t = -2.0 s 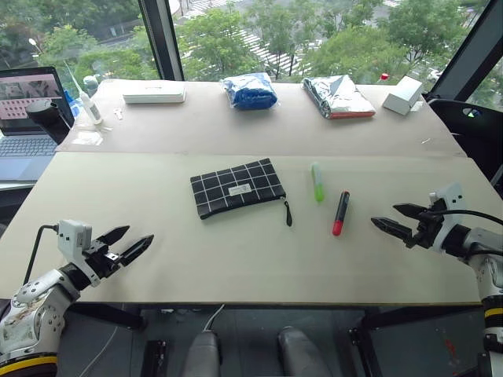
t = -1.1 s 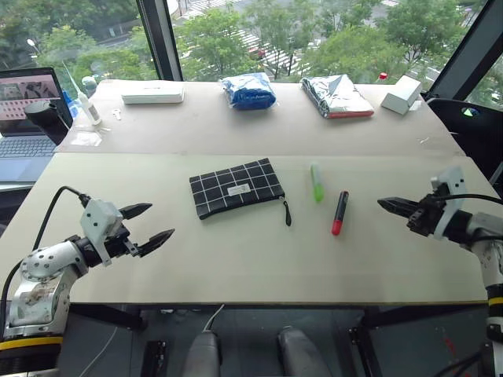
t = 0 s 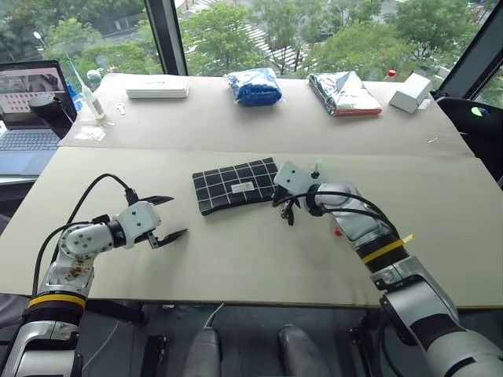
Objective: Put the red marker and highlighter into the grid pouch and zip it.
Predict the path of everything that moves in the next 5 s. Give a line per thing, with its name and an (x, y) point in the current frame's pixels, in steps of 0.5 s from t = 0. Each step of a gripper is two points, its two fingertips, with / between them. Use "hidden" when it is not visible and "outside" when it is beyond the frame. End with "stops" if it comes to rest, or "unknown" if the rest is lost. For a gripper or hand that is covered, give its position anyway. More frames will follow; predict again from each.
left gripper: (174, 198)/(188, 229) (177, 188)/(189, 219) (196, 183)/(204, 215) (199, 180)/(209, 212) (197, 180)/(206, 213) (195, 182)/(203, 215) (195, 182)/(203, 215) (197, 180)/(205, 213) (206, 179)/(214, 212) (202, 181)/(204, 215) (211, 177)/(216, 207)
right gripper: (275, 194)/(273, 200) (277, 193)/(274, 199) (276, 192)/(273, 198) (277, 189)/(274, 194) (280, 182)/(278, 187) (280, 186)/(278, 191) (274, 192)/(272, 197) stops

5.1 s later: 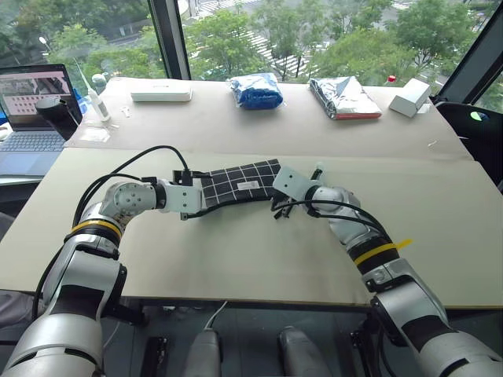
black grid pouch: (245, 184) (245, 184) (244, 184) (232, 189) (233, 187) (233, 185) (233, 185) (232, 184) (235, 179) (239, 185) (244, 187)
left gripper: (213, 176)/(219, 206) (219, 177)/(222, 204) (228, 196)/(226, 200) (215, 208)/(213, 210) (213, 204)/(212, 207) (212, 200)/(211, 204) (213, 200)/(212, 204) (214, 201)/(213, 205) (216, 200)/(215, 204) (220, 203)/(219, 207) (224, 205)/(223, 209)
right gripper: (275, 195)/(273, 200) (275, 196)/(273, 200) (274, 196)/(272, 200) (274, 185)/(266, 191) (285, 179)/(271, 191) (292, 192)/(279, 203) (278, 190)/(269, 199) (256, 194)/(254, 198) (226, 194)/(224, 201) (286, 193)/(276, 206) (355, 188)/(341, 199)

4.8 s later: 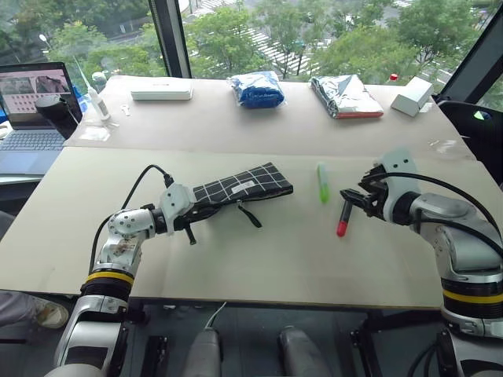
red and black marker: (346, 214) (346, 214) (355, 218) (347, 217) (336, 212) (355, 218) (354, 218) (354, 217) (373, 182) (326, 189) (296, 198)
right gripper: (358, 184)/(340, 192) (350, 195)/(342, 209) (349, 196)/(349, 217) (353, 202)/(354, 223) (376, 179)/(373, 192) (360, 185)/(340, 207) (352, 200)/(340, 220) (351, 207)/(347, 215) (369, 178)/(366, 182) (328, 187)/(325, 193) (300, 196)/(297, 202)

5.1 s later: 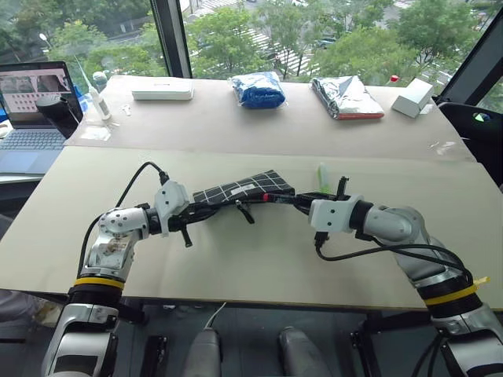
red and black marker: (292, 200) (288, 196) (294, 192) (268, 198) hidden hidden hidden hidden hidden hidden hidden
green highlighter: (322, 183) (322, 183) (322, 183) (322, 183) (321, 183) (320, 182) (319, 182) hidden (320, 182) (321, 174) (317, 153)
right gripper: (296, 197)/(293, 203) (292, 192)/(289, 199) (298, 188)/(296, 194) (271, 194)/(269, 199) (274, 183)/(268, 192) (298, 160)/(287, 175) (321, 142)/(303, 159) (312, 174)/(303, 184) (315, 178)/(311, 188) (322, 174)/(319, 179) (322, 158)/(318, 162)

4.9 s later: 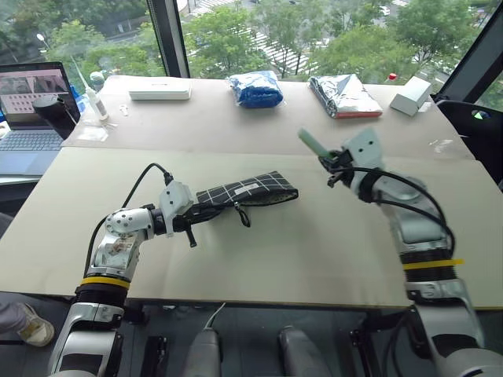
green highlighter: (319, 149) (307, 168) (294, 186) (279, 199) hidden hidden hidden hidden hidden hidden hidden
right gripper: (324, 155)/(320, 159) (313, 170)/(309, 175) (301, 185)/(299, 191) (285, 195)/(284, 202) (292, 183)/(288, 199) (299, 171)/(292, 197) (284, 196)/(277, 220) (247, 201)/(239, 223) (245, 206)/(243, 214) (300, 201)/(297, 204) (308, 206)/(302, 212)

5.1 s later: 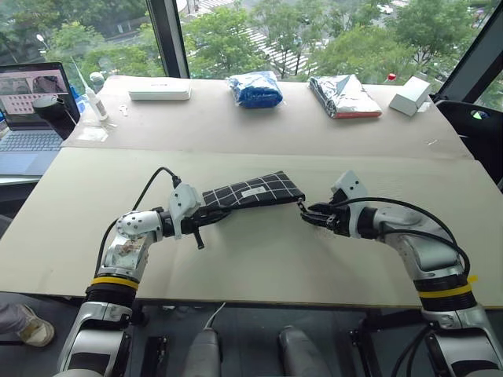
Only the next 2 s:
black grid pouch: (253, 193) (263, 196) (289, 213) stops
left gripper: (232, 208)/(231, 212) (241, 209)/(240, 214) (262, 219)/(262, 229) (245, 206)/(252, 226) (211, 196)/(226, 210)
right gripper: (307, 207)/(300, 214) (354, 213)/(341, 225) (382, 216)/(370, 230) (376, 218)/(363, 231) (373, 215)/(360, 228)

